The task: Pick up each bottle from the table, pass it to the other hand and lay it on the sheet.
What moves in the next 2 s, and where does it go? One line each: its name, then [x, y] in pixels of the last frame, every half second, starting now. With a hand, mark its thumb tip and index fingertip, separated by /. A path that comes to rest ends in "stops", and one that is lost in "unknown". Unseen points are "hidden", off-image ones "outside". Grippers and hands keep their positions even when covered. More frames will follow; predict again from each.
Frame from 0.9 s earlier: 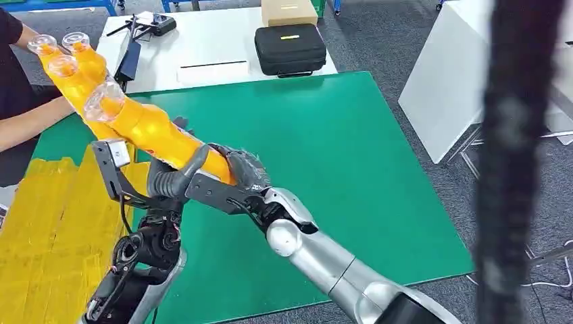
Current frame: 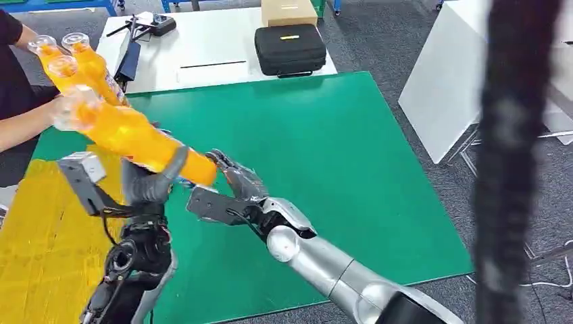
orange drink bottle: [138, 141] [106, 146] [115, 156] [136, 166] [156, 175]
left robot hand: [184, 149]/[154, 126] [137, 163]/[83, 144] [131, 172]/[87, 150] [135, 181]/[110, 154] [140, 189]/[133, 158]
right robot hand: [184, 183]/[209, 153] [249, 164]/[257, 131] [272, 152]/[273, 121] [284, 142]/[282, 114] [295, 132]/[290, 106]
human hand: [71, 84]/[88, 88] [69, 83]/[86, 87] [63, 82]/[81, 84] [56, 80]/[75, 81] [49, 78]/[69, 77]

